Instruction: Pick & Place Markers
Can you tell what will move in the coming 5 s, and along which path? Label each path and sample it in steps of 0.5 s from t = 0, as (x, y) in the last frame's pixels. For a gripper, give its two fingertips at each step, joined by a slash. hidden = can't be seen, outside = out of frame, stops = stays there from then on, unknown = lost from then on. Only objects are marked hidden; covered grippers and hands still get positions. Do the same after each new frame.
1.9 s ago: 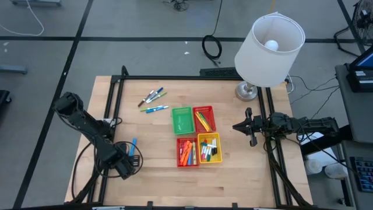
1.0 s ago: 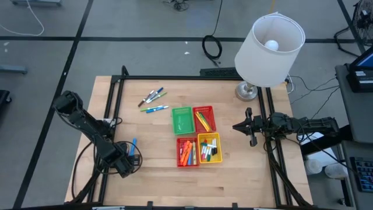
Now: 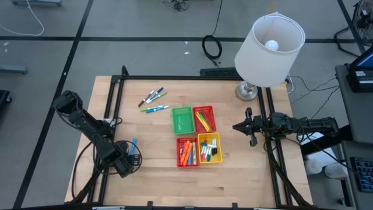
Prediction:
purple marker: hidden hidden hidden hidden hidden hidden hidden hidden hidden (136, 161) (152, 159)
thick blue marker: (132, 149) (132, 149) (132, 149) (132, 149) (132, 149) (132, 148) (132, 148) (133, 148) (137, 147) (155, 146) (174, 145)
robot's left gripper: (121, 160)/(130, 161) (122, 158)/(130, 159) (122, 158)/(131, 159) (122, 158)/(131, 159) (122, 159)/(131, 160) (125, 159)/(130, 159) (126, 158)/(130, 159) (127, 158)/(129, 159) (127, 159)/(130, 160) (134, 160)/(137, 162) (153, 155)/(155, 157)

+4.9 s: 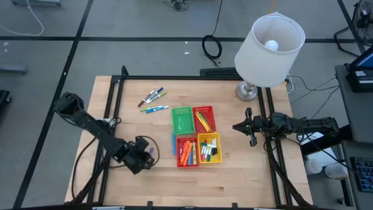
purple marker: (149, 159) (164, 161) (175, 161) (186, 156) (187, 154) stops
robot's left gripper: (149, 155)/(151, 157) (167, 158)/(168, 160) (178, 156)/(179, 159) (189, 153)/(190, 155) (193, 150)/(195, 152) (190, 147)/(192, 149) (190, 147)/(192, 149) (189, 146)/(193, 151) (184, 144)/(190, 150) (171, 139)/(175, 143) (174, 140)/(174, 140)

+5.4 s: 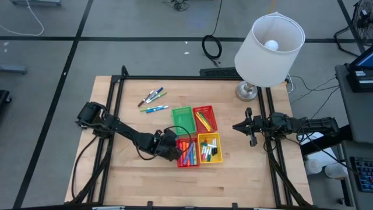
thick blue marker: hidden hidden (166, 153) (158, 159) (157, 160) (156, 161) (156, 162) (157, 162) (159, 162) stops
robot's left gripper: (178, 142)/(178, 142) (176, 144)/(177, 145) (167, 143)/(167, 144) (157, 170)/(157, 171) (161, 164)/(161, 169) (149, 161)/(146, 167) (154, 162)/(150, 169) (160, 157)/(157, 164) (163, 158)/(159, 165) (162, 159)/(160, 165) (164, 161)/(163, 164)

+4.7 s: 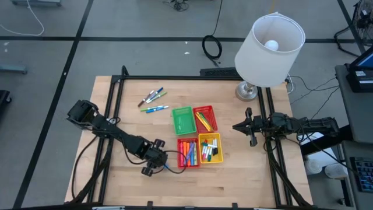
thick blue marker: (159, 162) (163, 163) (164, 156) (163, 151) (162, 149) (165, 148) (169, 150) (182, 151) (191, 153) stops
robot's left gripper: (162, 159)/(160, 164) (166, 160)/(166, 163) (164, 157)/(166, 159) (161, 148)/(163, 149) (161, 147)/(163, 148) (165, 146)/(168, 148) (171, 149)/(173, 152) (181, 152)/(182, 155) (191, 151)/(192, 153) stops

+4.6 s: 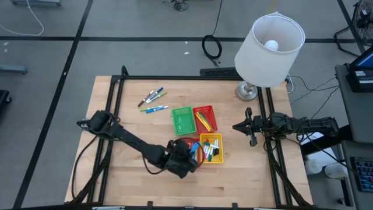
robot's left gripper: (192, 150)/(195, 153) (192, 152)/(195, 154) (190, 153)/(196, 159) (189, 149)/(196, 157) (160, 124)/(166, 131) (152, 107)/(156, 115) (154, 107)/(157, 112) (155, 109)/(157, 113) (156, 111)/(158, 116) (156, 113)/(158, 118) (156, 116)/(157, 120)

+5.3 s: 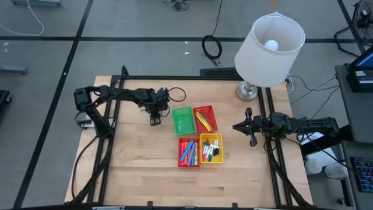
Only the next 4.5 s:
blue and white pen: hidden (157, 109) (157, 109) (157, 109) (158, 110) (159, 111) (160, 111) (160, 111) (156, 107) (166, 119)
robot's left gripper: (156, 115)/(156, 120) (155, 108)/(156, 113) (154, 108)/(155, 113) (155, 111)/(156, 116) (155, 111)/(157, 116) (157, 113)/(158, 114) (157, 113)/(158, 114) (157, 113)/(158, 114) (153, 109)/(154, 110) (161, 118)/(162, 119)

